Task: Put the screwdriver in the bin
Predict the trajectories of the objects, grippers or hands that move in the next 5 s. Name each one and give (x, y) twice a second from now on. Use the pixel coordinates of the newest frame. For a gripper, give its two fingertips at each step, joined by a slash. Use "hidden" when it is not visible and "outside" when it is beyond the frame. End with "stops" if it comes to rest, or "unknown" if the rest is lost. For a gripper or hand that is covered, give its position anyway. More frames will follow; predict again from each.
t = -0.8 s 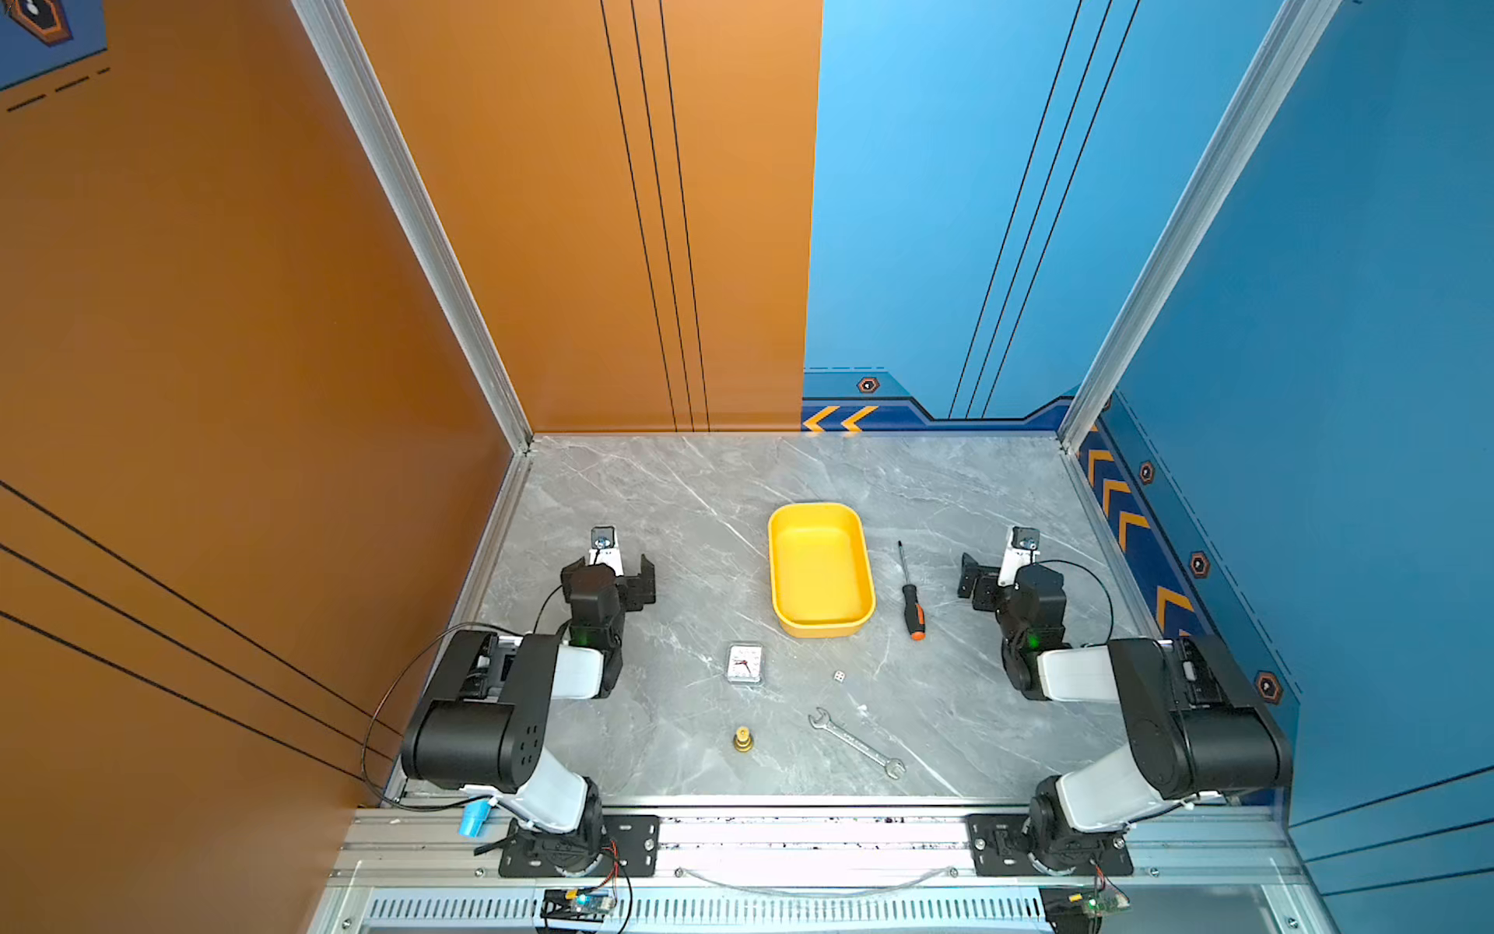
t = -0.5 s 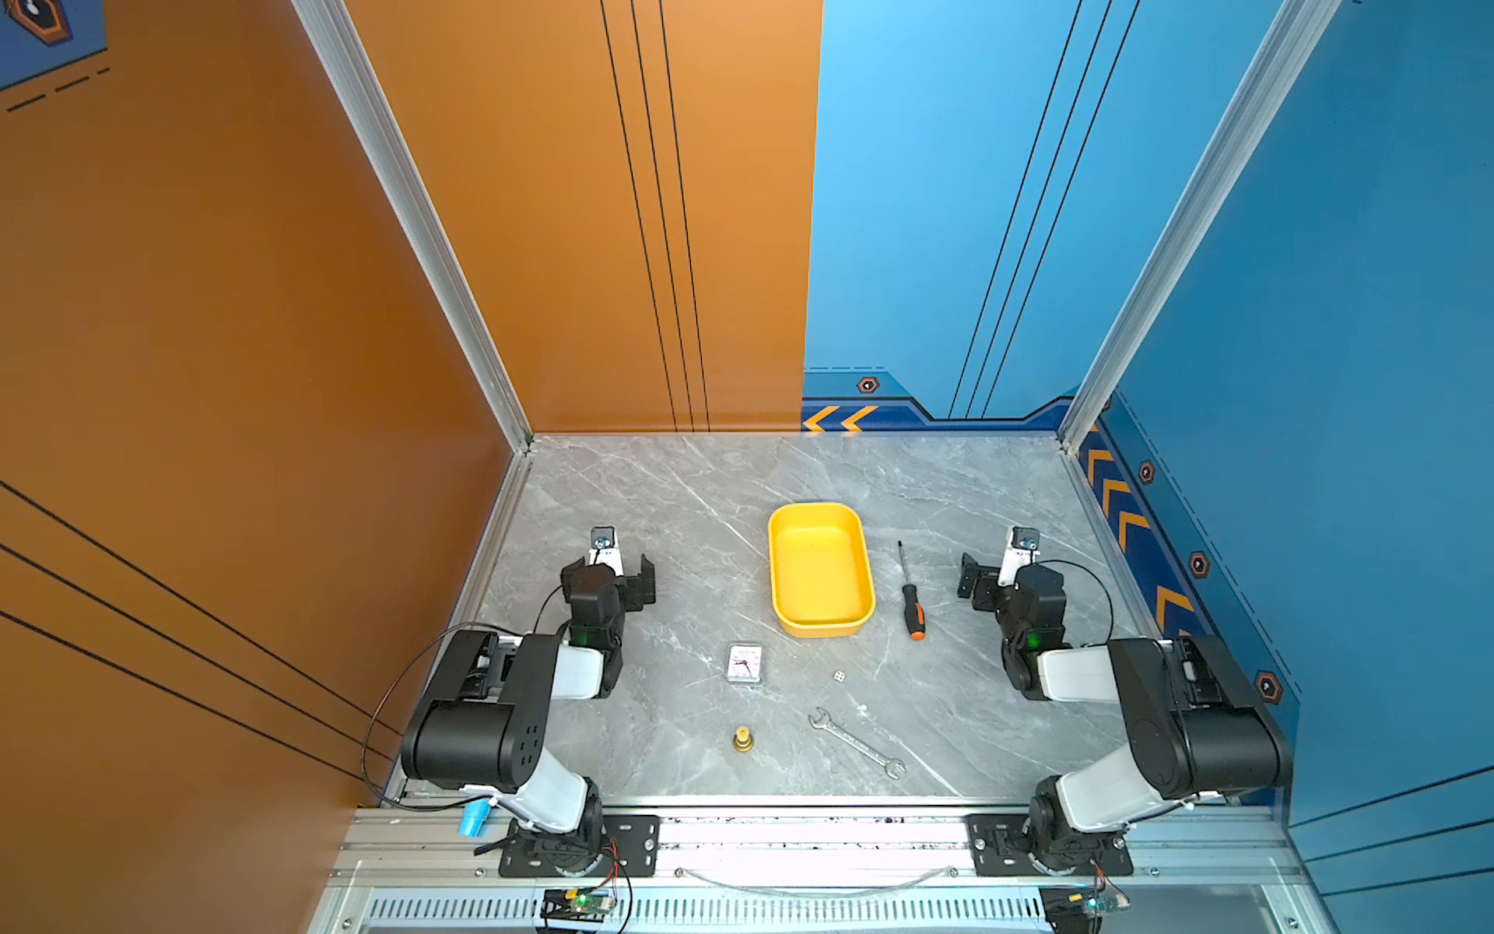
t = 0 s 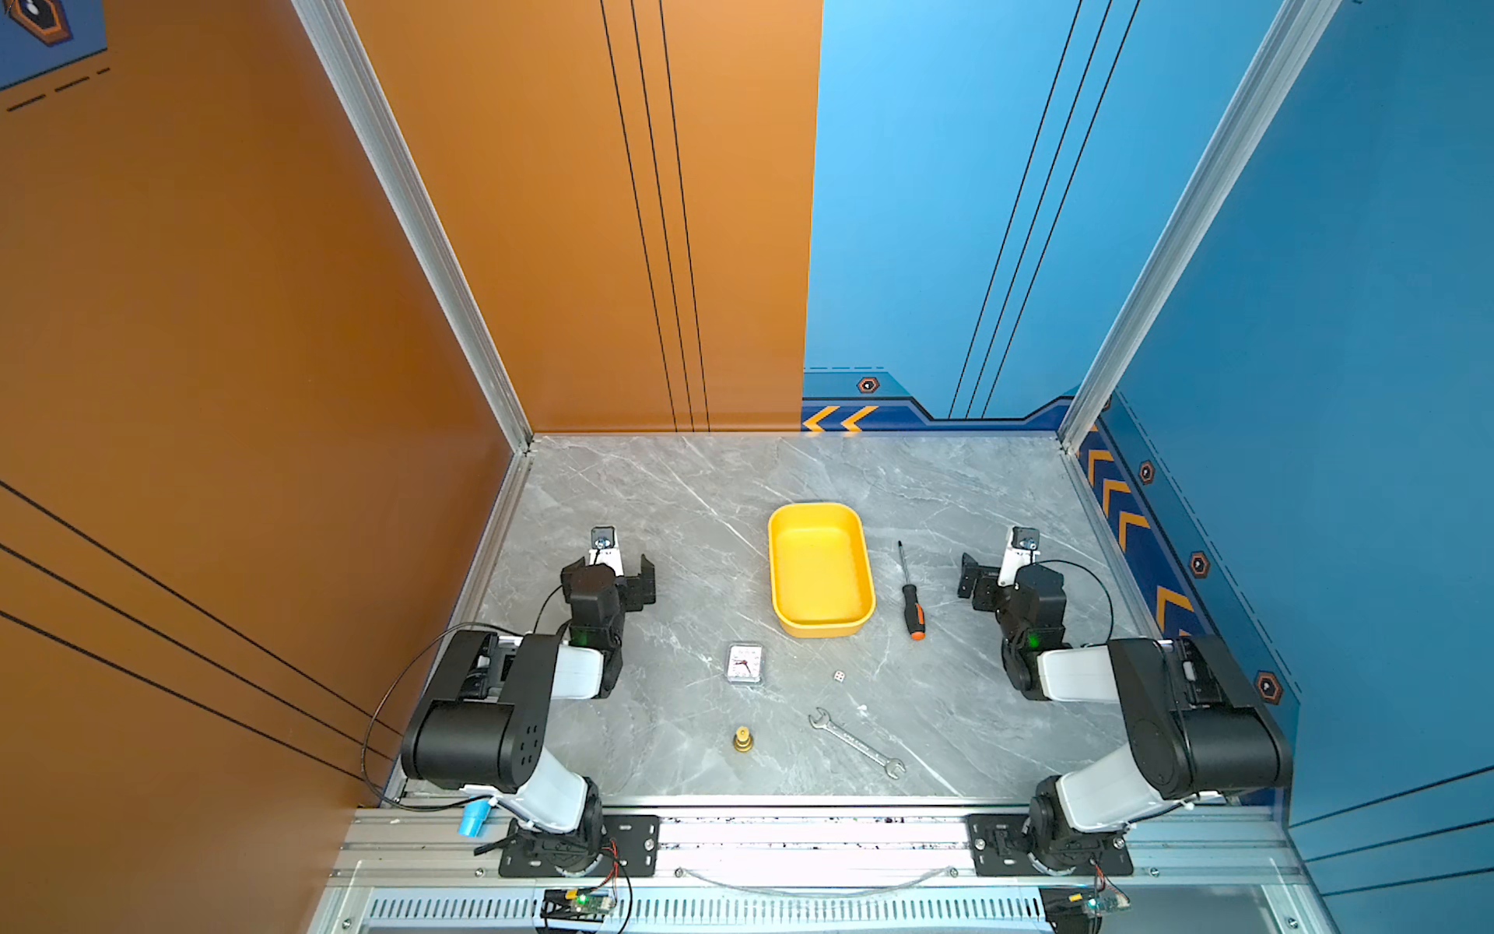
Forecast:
screwdriver with black and orange handle: (908, 593) (908, 593) (908, 593) (908, 593) (908, 593) (904, 591) (910, 573) (876, 543) (838, 541) (822, 557) hidden
left gripper: (581, 558)/(644, 556) (597, 534)/(662, 534) (630, 557)/(687, 562) (665, 583)/(712, 594) (683, 597)/(725, 613) stops
right gripper: (964, 553)/(1027, 558) (973, 518)/(1040, 523) (943, 553)/(999, 554) (910, 593)/(955, 590) (896, 613)/(932, 609) (898, 614)/(920, 611) (904, 598)/(924, 596) (869, 570)/(890, 568) (829, 567)/(850, 564) (812, 582)/(833, 580) (801, 595)/(822, 593)

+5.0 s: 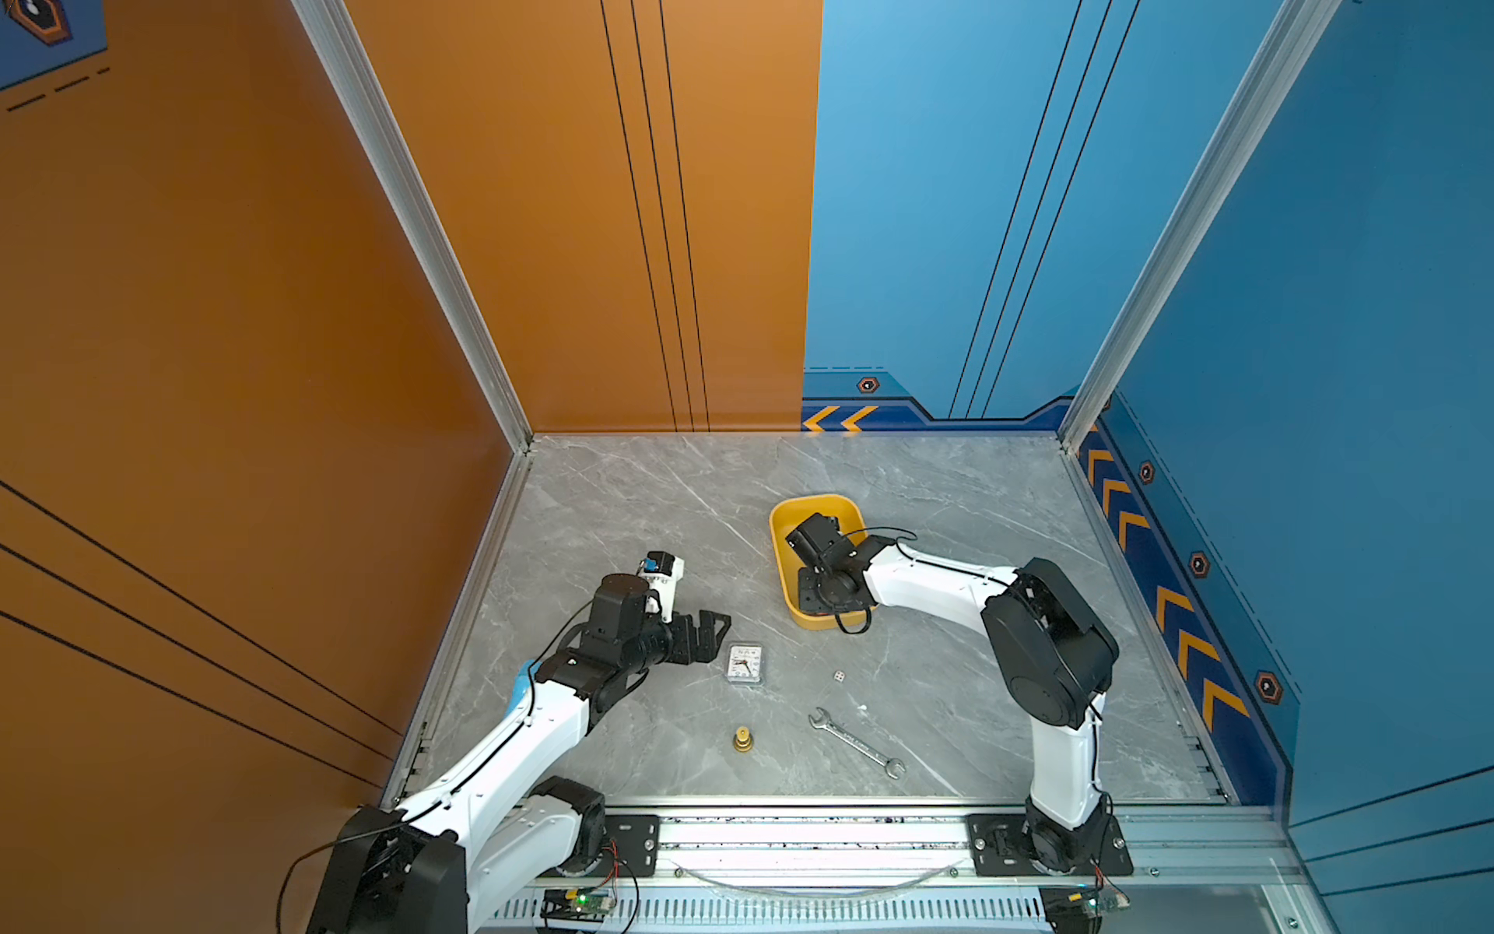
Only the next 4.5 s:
left gripper: (691, 598)/(731, 616) (689, 600)/(731, 619) (681, 591)/(726, 609) (670, 576)/(720, 589) (638, 555)/(696, 561) (602, 546)/(665, 547) (598, 552)/(661, 552) (598, 556)/(661, 556) (587, 559)/(650, 557) (584, 559)/(647, 556)
right gripper: (801, 595)/(822, 593) (801, 598)/(826, 595) (897, 574)/(940, 569) (968, 562)/(1023, 557) (986, 559)/(1045, 560) (981, 550)/(1042, 556) (977, 550)/(1040, 557) stops

